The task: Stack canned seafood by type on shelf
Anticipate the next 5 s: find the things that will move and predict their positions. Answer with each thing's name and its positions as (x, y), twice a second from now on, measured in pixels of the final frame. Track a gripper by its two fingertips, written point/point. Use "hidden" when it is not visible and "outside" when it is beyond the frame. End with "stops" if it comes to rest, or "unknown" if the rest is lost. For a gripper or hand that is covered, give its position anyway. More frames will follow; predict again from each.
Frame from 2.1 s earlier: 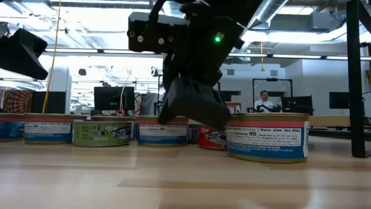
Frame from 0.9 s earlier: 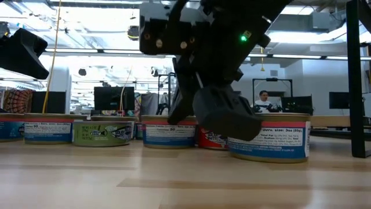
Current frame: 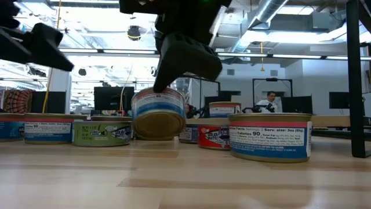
blue and pink salmon can: (158, 113) (157, 114) (157, 115) (159, 126) (160, 131) (159, 131) (156, 131) (150, 132) (145, 132) stops
robot's left gripper: (73, 67)/(37, 63) (105, 73)/(72, 77) (130, 91)/(115, 113) (150, 97)/(142, 121) (141, 109)/(130, 131) (141, 111)/(129, 132) (140, 111)/(129, 131) (135, 111)/(116, 122) (133, 114)/(113, 126) (130, 118)/(104, 127) (131, 118)/(104, 126)
robot's right gripper: (157, 87)/(157, 87) (153, 86)/(153, 86) (152, 89)/(152, 89) (149, 83)/(149, 83) (165, 97)/(171, 92) (176, 125)/(179, 116) (180, 134)/(181, 127) (165, 134)/(165, 126) (157, 114)/(158, 108) (169, 103)/(173, 102) (169, 118)/(174, 116)

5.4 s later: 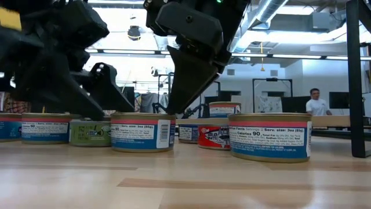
blue and pink salmon can: (143, 132) (143, 132) (139, 132) (153, 125) (167, 117) (166, 117) (169, 117) stops
blue and pink salmon can: (270, 138) (270, 138) (270, 138) (278, 138) (285, 138) stops
robot's left gripper: (132, 110)/(106, 117) (128, 99)/(103, 99) (126, 99)/(100, 96) (122, 90)/(91, 87) (125, 84)/(97, 69) (108, 80)/(63, 56) (86, 82)/(34, 62) (44, 45)/outside (82, 60)/(20, 28) (92, 56)/(57, 33) (89, 67)/(55, 47)
robot's right gripper: (170, 114)/(175, 113) (167, 113)/(173, 112) (164, 131)/(170, 130) (191, 142)/(195, 139) (186, 128)/(190, 126) (194, 104)/(195, 102) (176, 49)/(162, 48) (165, 56)/(152, 57) (168, 75)/(147, 71) (180, 82)/(147, 73) (184, 96)/(147, 87)

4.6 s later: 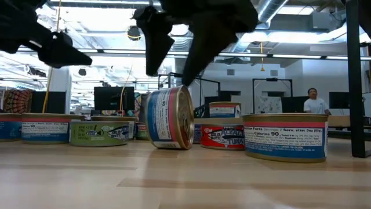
blue and pink salmon can: (170, 117) (169, 117) (169, 117) (176, 117) (193, 89) (201, 74) (205, 68) (217, 70) (228, 76) (226, 79) (225, 82)
robot's left gripper: (89, 62)/(52, 39) (90, 67)/(56, 48) (97, 75)/(72, 62) (97, 75)/(72, 63) (97, 76)/(75, 61) (101, 73)/(83, 66) (112, 74)/(100, 76) (111, 76)/(98, 75) (112, 74)/(100, 70) stops
robot's right gripper: (184, 87)/(148, 77) (186, 101)/(147, 93) (187, 121)/(153, 113) (187, 117)/(167, 113) (200, 78)/(192, 83) (199, 70)/(200, 81) (204, 59)/(207, 70) (221, 63)/(224, 76) (226, 71)/(228, 84) (222, 76)/(226, 89) (220, 75)/(225, 88)

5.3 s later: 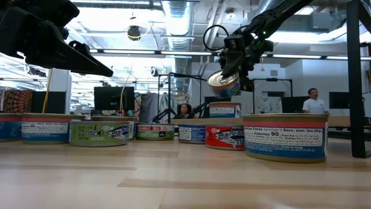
blue and pink salmon can: (224, 84) (226, 89) (226, 90) (228, 93) (226, 94) (222, 94) (218, 93) stops
blue and pink salmon can: (225, 110) (225, 110) (225, 110) (225, 110) (225, 110) (222, 110) (218, 110) stops
robot's left gripper: (112, 73)/(100, 71) (112, 73)/(100, 71) (112, 74)/(99, 71) (112, 74)/(98, 71) (112, 74)/(98, 71) (112, 72)/(99, 68) (111, 75)/(98, 71) (107, 77)/(91, 65) (94, 73)/(69, 48) (84, 69)/(50, 41) (83, 72)/(51, 45)
robot's right gripper: (220, 75)/(225, 88) (223, 84)/(227, 97) (222, 86)/(229, 100) (228, 86)/(238, 102) (228, 89)/(238, 102) (225, 91)/(234, 103) (230, 72)/(239, 81) (211, 62)/(221, 68) (195, 94)/(207, 95) (215, 89)/(215, 87) (261, 87)/(240, 84)

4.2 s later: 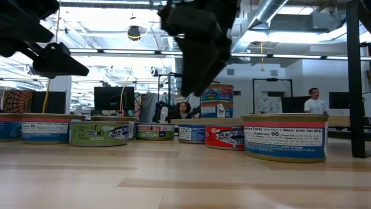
blue and pink salmon can: (285, 138) (285, 138) (285, 138) (283, 138) (278, 138) (274, 138) (223, 138) (209, 138) (207, 138) (208, 138) (203, 132)
robot's left gripper: (86, 71)/(53, 41) (83, 72)/(50, 46) stops
robot's right gripper: (184, 98)/(195, 98) (246, 76)/(232, 76) (241, 94)/(223, 90) (245, 120)/(225, 109) (224, 93)/(210, 88) (239, 118)/(222, 107) (182, 117)/(180, 114) (177, 97)/(180, 100) (193, 116)/(193, 114) (191, 112)/(191, 112) (190, 109)/(188, 110)

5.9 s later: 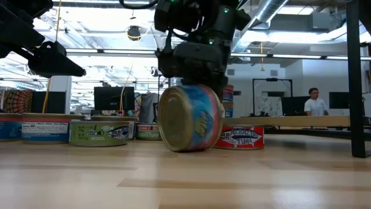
blue and pink salmon can: (190, 118) (181, 118) (179, 118) (185, 118) (191, 118) (194, 118) (185, 118) (194, 64) (203, 47) (210, 55) (214, 63)
robot's left gripper: (82, 72)/(47, 45) (78, 71)/(31, 40) (88, 57)/(38, 28) (101, 56)/(59, 37) (108, 56)/(66, 34) (107, 56)/(63, 33) (107, 56)/(63, 33) (108, 56)/(67, 34) stops
robot's right gripper: (189, 134)/(189, 134) (191, 88)/(192, 89) (171, 43)/(182, 61) (161, 72)/(191, 78) (168, 84)/(201, 89) (174, 108)/(206, 107) (187, 115)/(198, 110) (205, 63)/(208, 55) (208, 46)/(210, 35) (211, 56)/(212, 46) (223, 71)/(221, 60)

